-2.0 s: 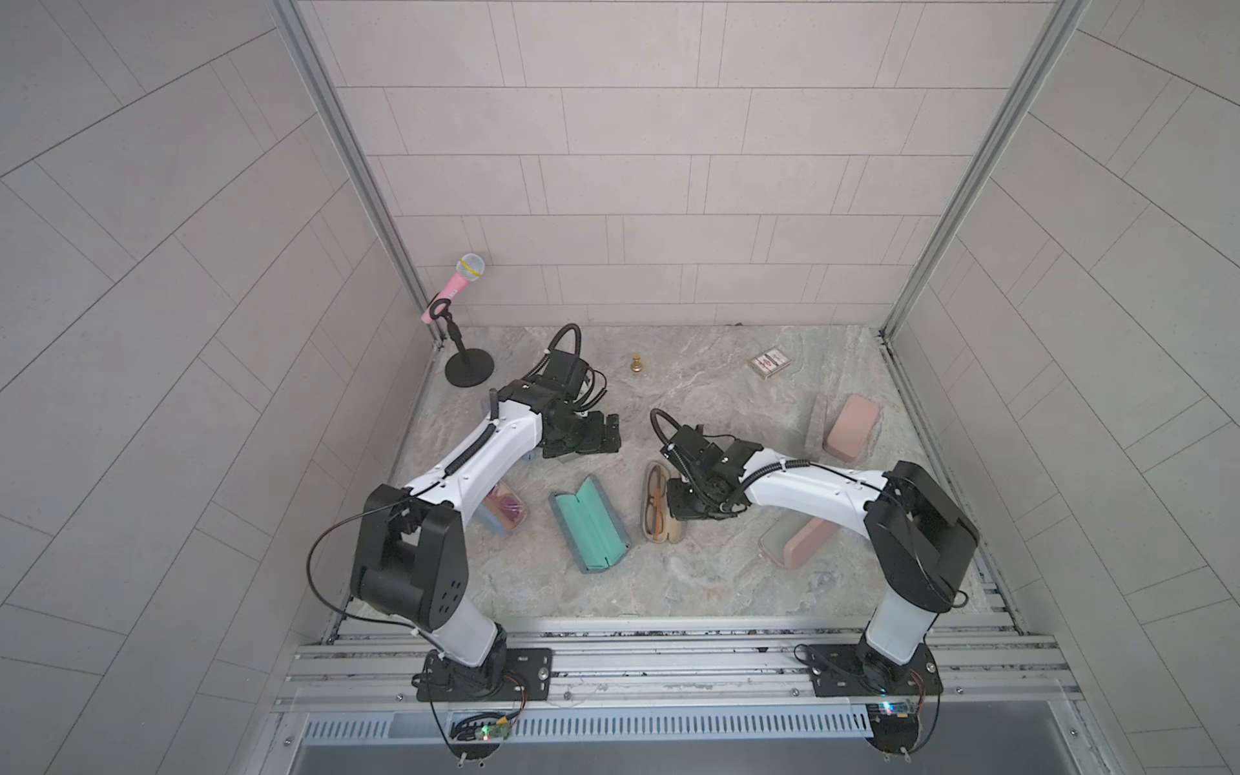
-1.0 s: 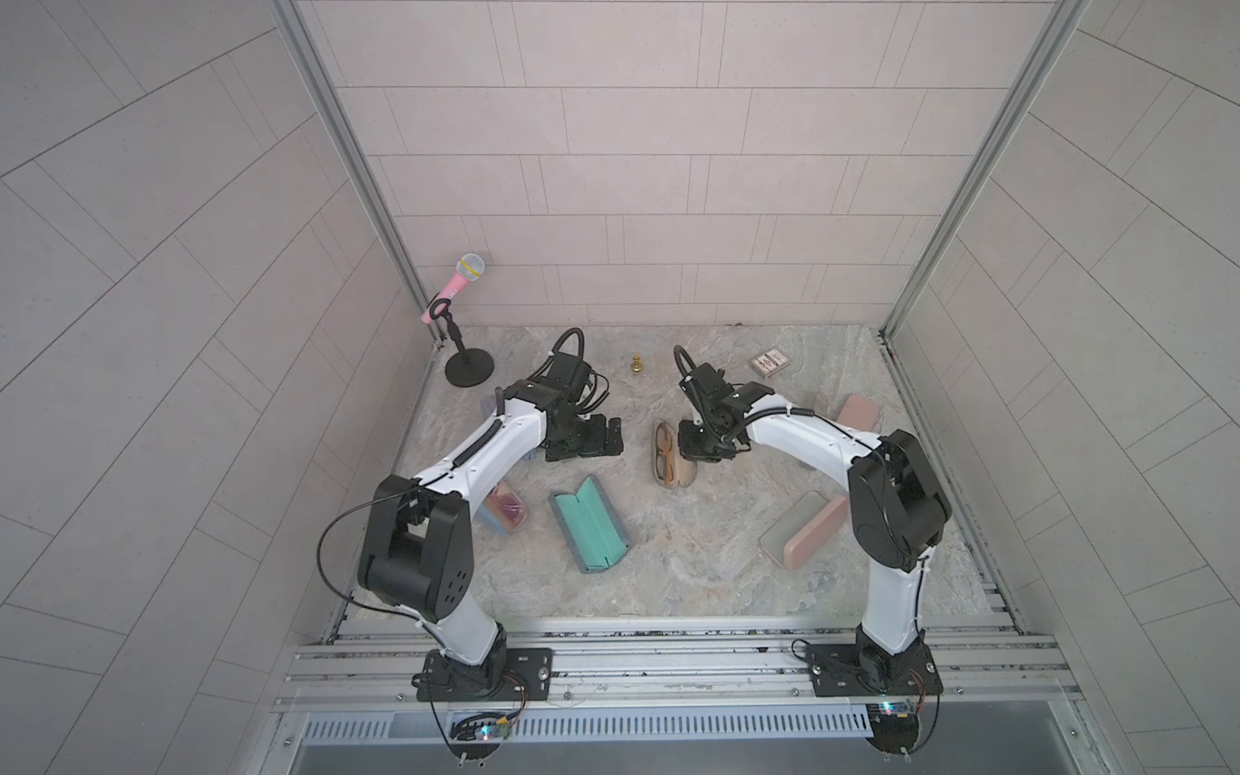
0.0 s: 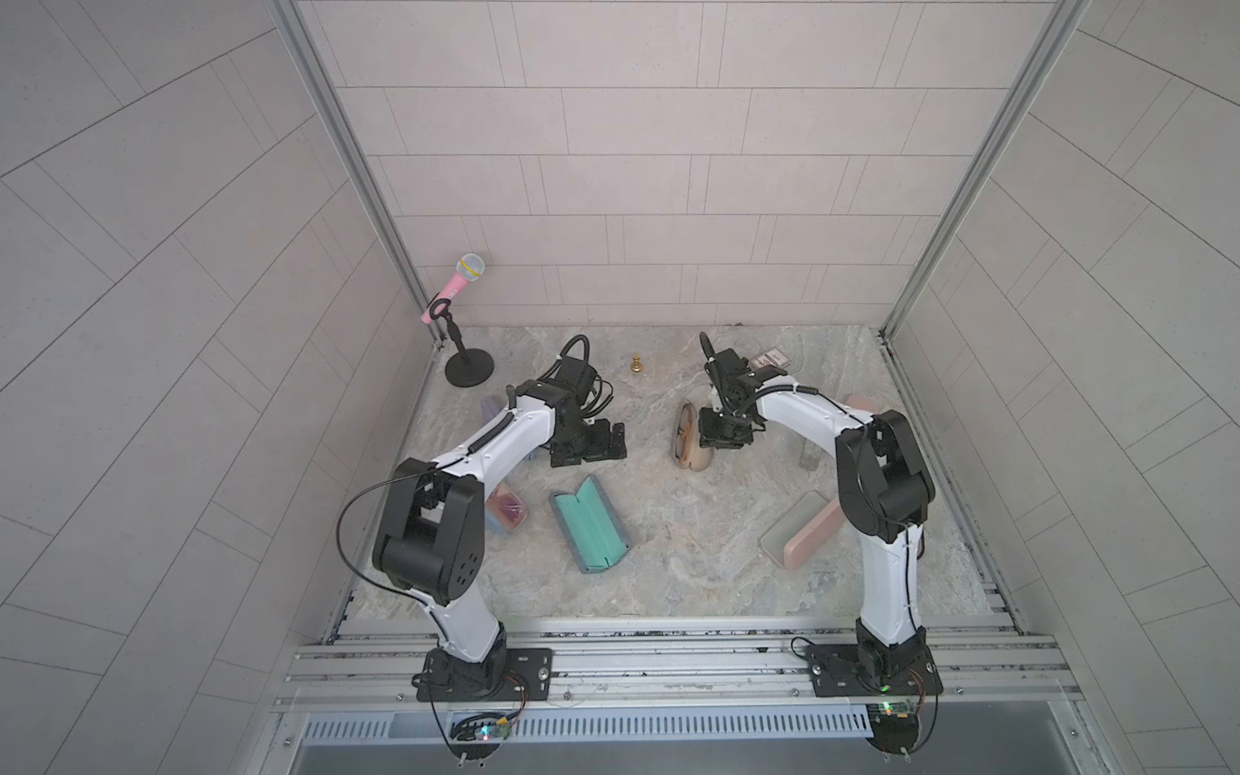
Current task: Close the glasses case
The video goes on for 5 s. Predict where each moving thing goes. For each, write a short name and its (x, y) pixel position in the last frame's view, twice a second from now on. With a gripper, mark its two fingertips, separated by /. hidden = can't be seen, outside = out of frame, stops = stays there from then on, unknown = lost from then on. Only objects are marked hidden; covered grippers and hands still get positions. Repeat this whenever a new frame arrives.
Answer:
left gripper: (620, 424)/(603, 422) (643, 391)/(637, 391) (663, 397)/(657, 397) (672, 407)/(667, 407) (678, 409)/(672, 409) (680, 411)/(674, 411) (686, 413)/(680, 413) (682, 413)/(676, 413) (649, 391)/(643, 391) (595, 389)/(577, 389) (593, 397)/(575, 397)
right gripper: (701, 415)/(709, 413) (736, 391)/(742, 391) (734, 411)/(740, 411) (720, 414)/(726, 414) (709, 413)/(715, 413) (701, 413)/(707, 413) (696, 417)/(701, 417) (697, 424)/(703, 424) (690, 420)/(697, 418) (659, 428)/(678, 424) (670, 426)/(686, 424)

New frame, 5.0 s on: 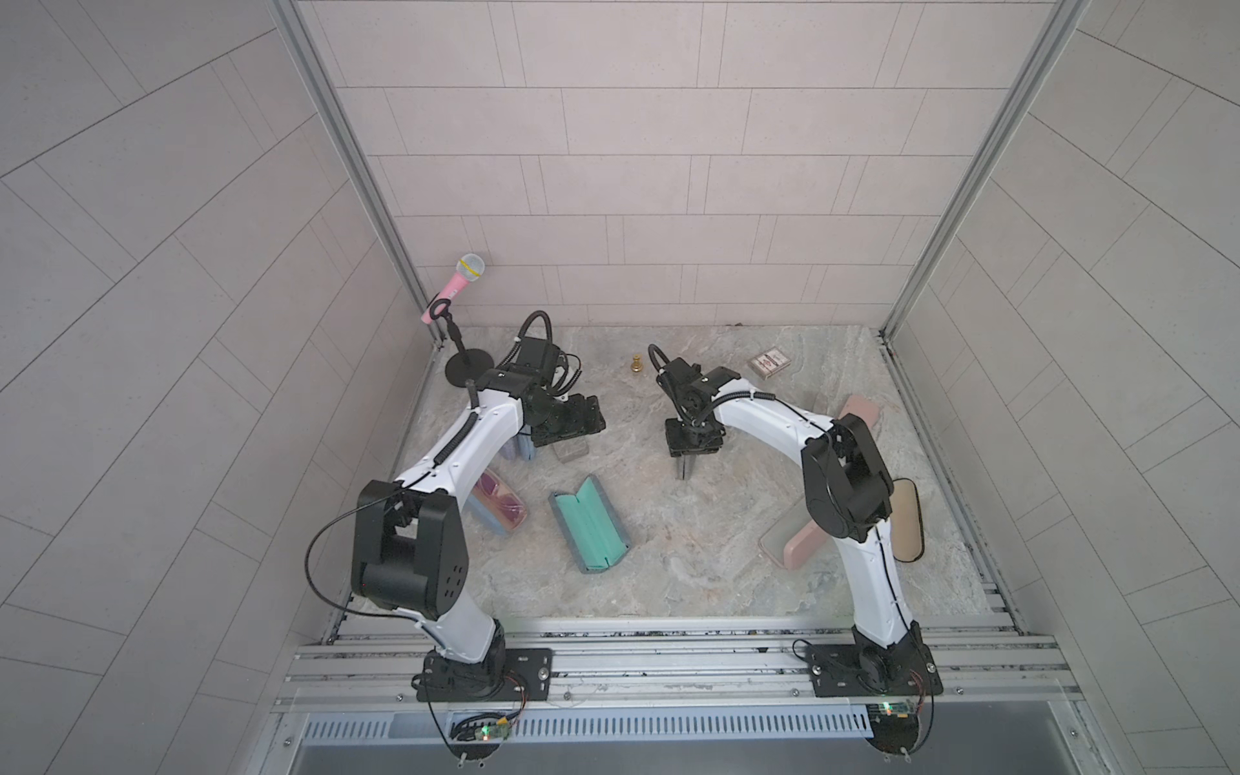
grey glasses case with tan lining: (684, 448) (723, 434) (767, 426) (781, 426) stops
blue glasses case with teal lining: (591, 525) (591, 525) (591, 525) (591, 525) (591, 525) (591, 525) (591, 525) (591, 525) (628, 500) (665, 476) (688, 461)
left gripper: (593, 397)/(575, 397) (593, 397)/(575, 397) (593, 399)/(575, 399) (597, 403)/(579, 403) (587, 415)/(570, 415) (582, 446)/(568, 445) (581, 474)/(571, 473) (579, 502)/(573, 502) (617, 475)/(612, 475) (655, 448)/(650, 448) (677, 431)/(671, 431)
right gripper: (670, 426)/(686, 424) (711, 415)/(727, 415) (759, 405)/(775, 405) (771, 409)/(787, 409) (773, 407)/(790, 407) (755, 431)/(768, 429) (743, 454)/(752, 452) (730, 477)/(736, 475) (733, 469)/(739, 467) (735, 462)/(741, 460) (733, 453)/(739, 451)

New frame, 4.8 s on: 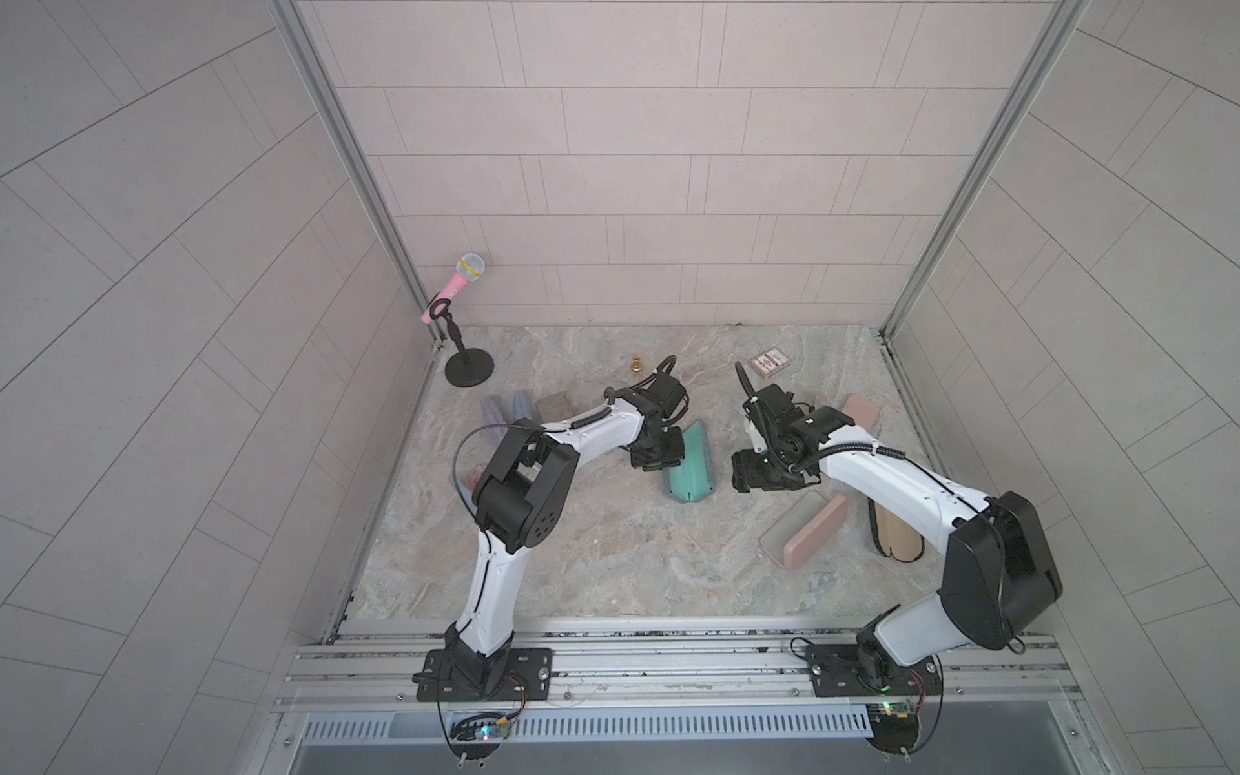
blue glasses case with teal lining: (688, 461) (688, 461) (688, 461) (688, 461) (688, 461) (687, 462) (685, 463) (684, 463) (684, 463) (684, 458) (716, 438)
left gripper: (678, 432)/(672, 432) (674, 428)/(668, 428) (665, 411)/(659, 411) (661, 426)/(655, 426) (669, 433)/(663, 433) (678, 433)/(672, 433) (682, 432)/(677, 432) (644, 407)/(636, 407) (594, 401)/(578, 401) (579, 406)/(559, 406) (579, 406)/(560, 405)
right gripper: (736, 457)/(742, 455) (728, 446)/(734, 446) (725, 438)/(730, 438) (714, 442)/(720, 442) (705, 442)/(710, 442) (698, 442)/(704, 440) (696, 444)/(701, 442) (696, 444)/(703, 443) (676, 447)/(691, 444) (668, 444)/(688, 441) (706, 422)/(725, 422)

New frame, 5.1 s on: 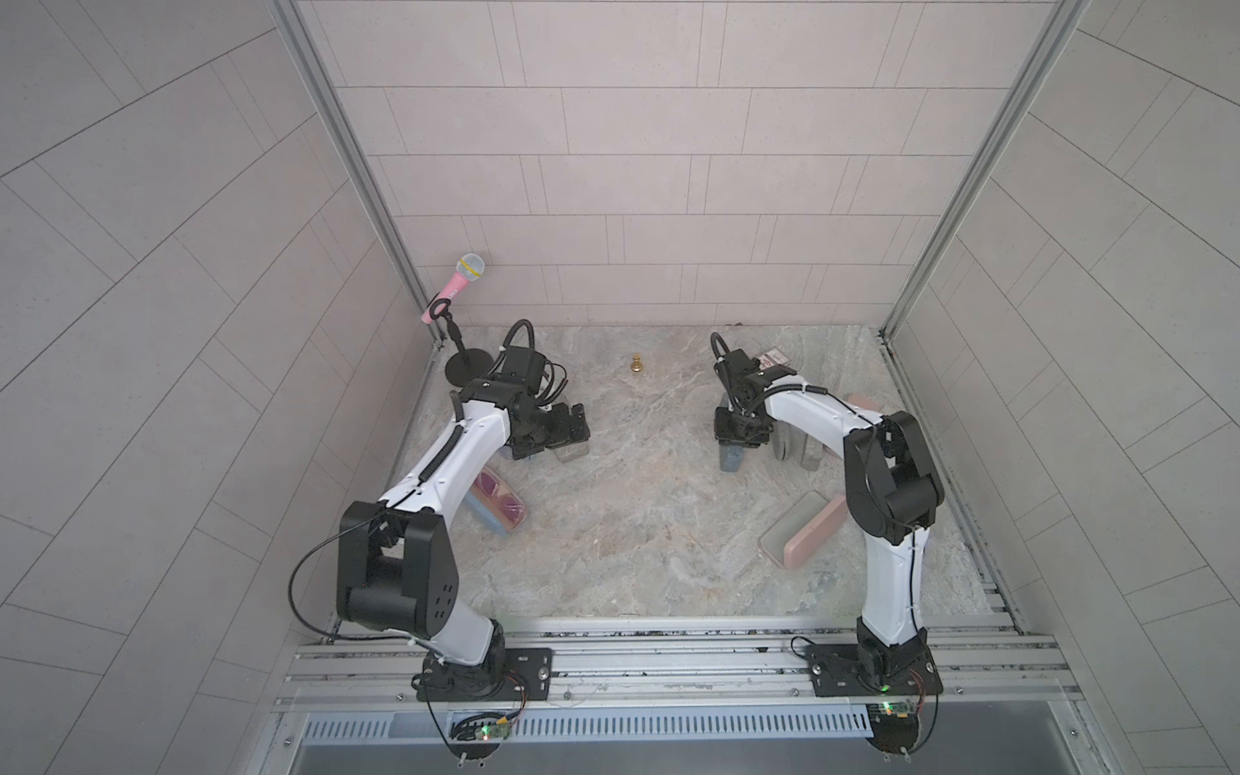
pink glasses case with grey lining: (804, 529) (804, 529) (804, 529) (804, 529) (804, 529) (797, 532) (773, 533) (705, 518) (684, 510) (678, 508) (688, 504)
left gripper: (579, 407)/(560, 405) (581, 409)/(562, 409) (581, 409)/(562, 409) (583, 407)/(564, 407) (583, 407)/(564, 407) (583, 407)/(564, 407) (583, 407)/(564, 407) (587, 410)/(569, 410) (596, 417)/(579, 416) (604, 422)/(586, 420) (610, 427)/(594, 425)
right gripper: (721, 415)/(740, 415) (734, 403)/(754, 403) (745, 398)/(762, 398) (792, 444)/(810, 444) (798, 480)/(816, 482) (802, 494)/(812, 496) (782, 503)/(790, 503) (713, 485)/(721, 484) (690, 476)/(698, 474) (686, 471)/(693, 469) (698, 469)/(705, 469)

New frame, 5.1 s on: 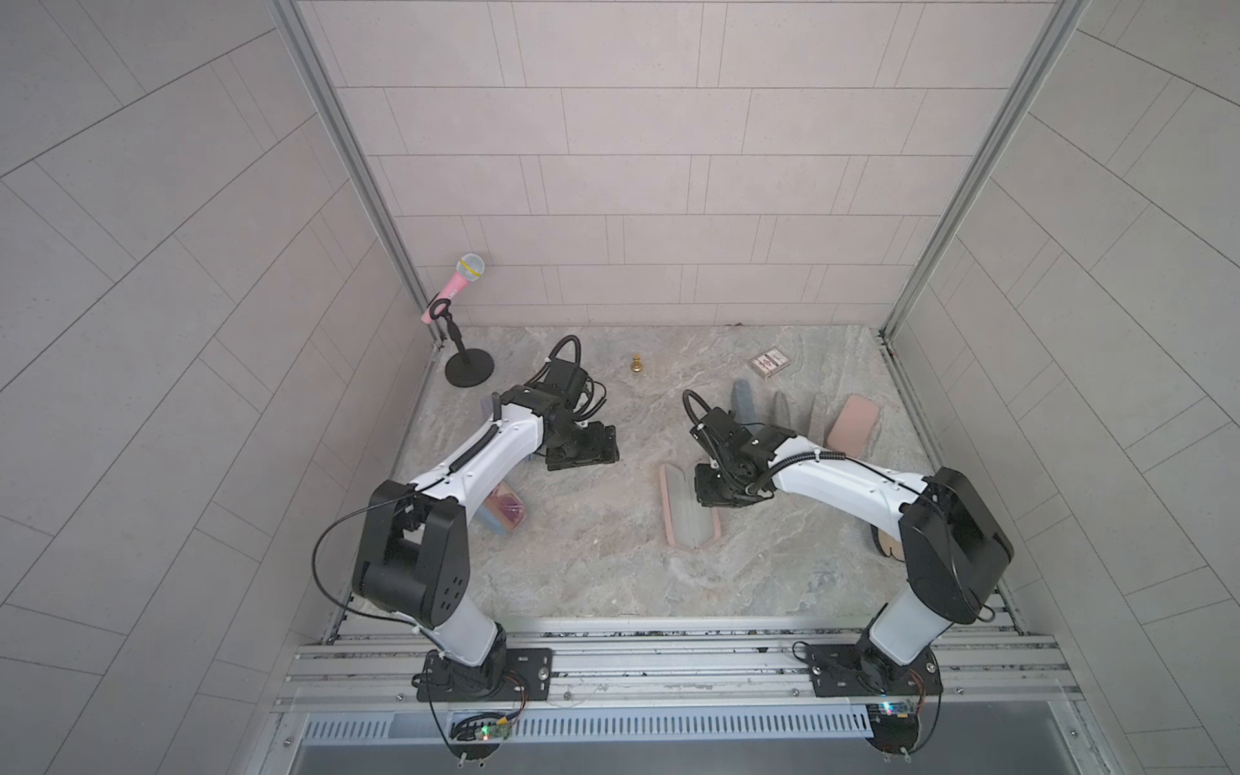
pink glasses case with grey lining: (690, 504) (690, 504) (690, 504) (685, 504) (682, 506) (680, 508) (684, 506) (682, 506) (673, 492) (651, 426) (606, 398)
left gripper: (610, 428)/(595, 426) (628, 442)/(622, 442) (651, 467)/(645, 467) (667, 479)/(661, 479) (668, 479)/(663, 479) (678, 475)/(672, 475) (678, 467)/(668, 467) (696, 478)/(677, 474) (686, 477)/(668, 475) (663, 412)/(645, 412) (616, 384)/(598, 384)
right gripper: (699, 469)/(707, 469) (725, 457)/(730, 457) (722, 474)/(728, 474) (702, 481)/(708, 479) (692, 482)/(697, 480) (686, 484)/(692, 482) (709, 479)/(715, 479) (749, 483)/(755, 483) (763, 493)/(769, 493) (767, 497)/(773, 497) (754, 491)/(761, 491)

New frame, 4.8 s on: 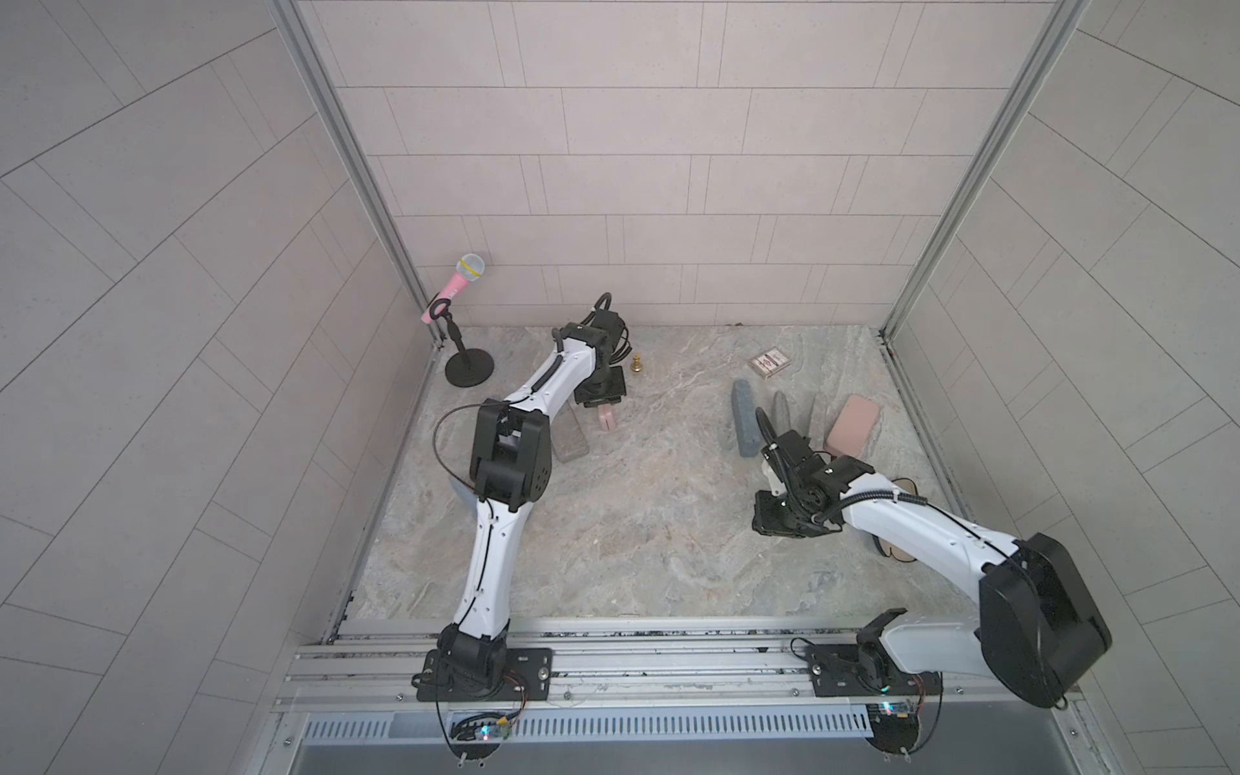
black glasses case with beige lining: (895, 517) (895, 517) (895, 517) (895, 517) (895, 517) (895, 517) (894, 518) (893, 521) (895, 518) (876, 498) (768, 498)
left gripper: (616, 380)/(599, 380) (616, 391)/(597, 391) (619, 365)/(600, 364) (609, 396)/(591, 392) (609, 406)/(592, 402) stops
right gripper: (759, 496)/(765, 496) (747, 485)/(754, 485) (767, 476)/(780, 476) (823, 475)/(839, 476) (839, 473)/(857, 476) (845, 471)/(862, 475) (850, 474)/(861, 475) (852, 475)/(860, 477) (853, 471)/(861, 473) (832, 454)/(839, 456) (722, 469)/(730, 467)

